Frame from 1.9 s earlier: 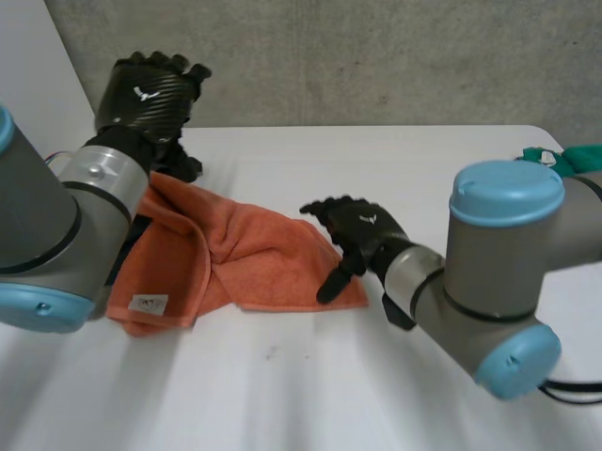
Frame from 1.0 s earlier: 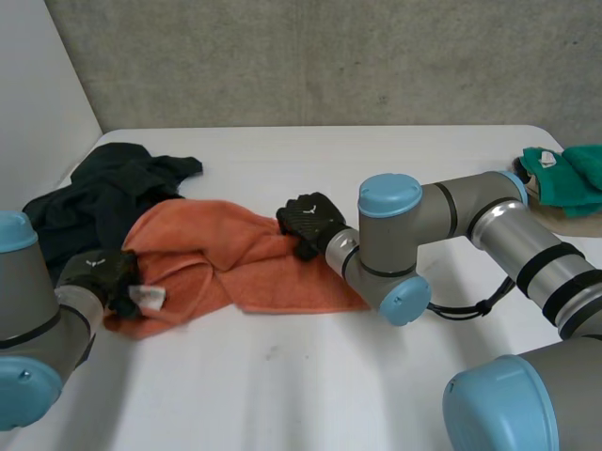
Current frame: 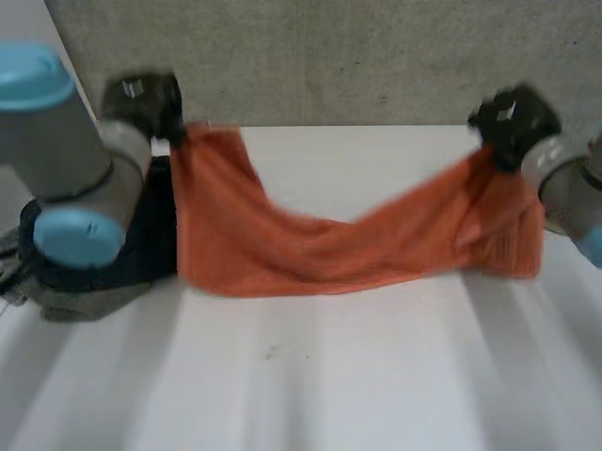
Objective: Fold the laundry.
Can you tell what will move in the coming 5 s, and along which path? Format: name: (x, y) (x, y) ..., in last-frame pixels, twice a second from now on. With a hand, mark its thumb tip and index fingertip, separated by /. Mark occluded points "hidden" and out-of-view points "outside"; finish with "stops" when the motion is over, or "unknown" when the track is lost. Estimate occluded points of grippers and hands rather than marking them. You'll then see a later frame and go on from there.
orange towel: (350, 230) (339, 164) (353, 225) (359, 249) (359, 249) (361, 247) (367, 245) (369, 251) (357, 236) (345, 222) (348, 243)
left robot hand: (179, 141)/(178, 122) (191, 172)/(176, 150) (213, 270)/(220, 208) (220, 312)/(237, 241) (220, 319)/(238, 254) (223, 297)/(237, 240) (209, 250)/(226, 200) (177, 285)/(203, 224) (177, 275)/(197, 217) (177, 265)/(191, 209) (170, 288)/(189, 229)
right robot hand: (502, 164)/(482, 141) (487, 241)/(460, 207) (490, 267)/(455, 207) (491, 282)/(453, 211) (490, 290)/(453, 219) (491, 298)/(453, 227) (502, 260)/(465, 190) (427, 236)/(381, 188) (453, 247)/(417, 209) (479, 259)/(454, 230) (502, 277)/(469, 220)

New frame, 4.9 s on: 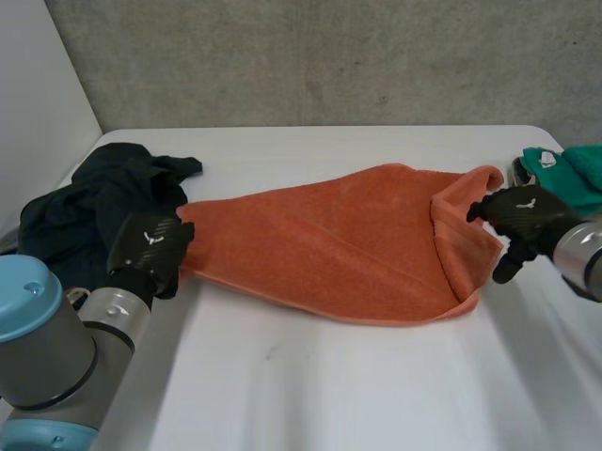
orange towel: (348, 244) (346, 240) (352, 248) (360, 260) (361, 226) (343, 142) (334, 148) (347, 209) (346, 212) (352, 238) (359, 241)
left robot hand: (170, 292)/(190, 230) (170, 272)/(183, 225) (161, 281)/(175, 240) (149, 297)/(166, 260) (137, 217)/(151, 187) (134, 95)/(141, 70) (156, 170)/(163, 135) (170, 248)/(180, 207) (156, 244)/(170, 209) (146, 277)/(167, 242) (134, 335)/(169, 295)
right robot hand: (499, 278)/(469, 218) (515, 274)/(469, 227) (537, 290)/(490, 251) (561, 310)/(518, 279) (567, 242)/(535, 217) (535, 126)/(518, 101) (508, 185)/(493, 155) (516, 274)/(498, 238) (522, 280)/(502, 247) (544, 286)/(524, 267) (595, 330)/(563, 307)

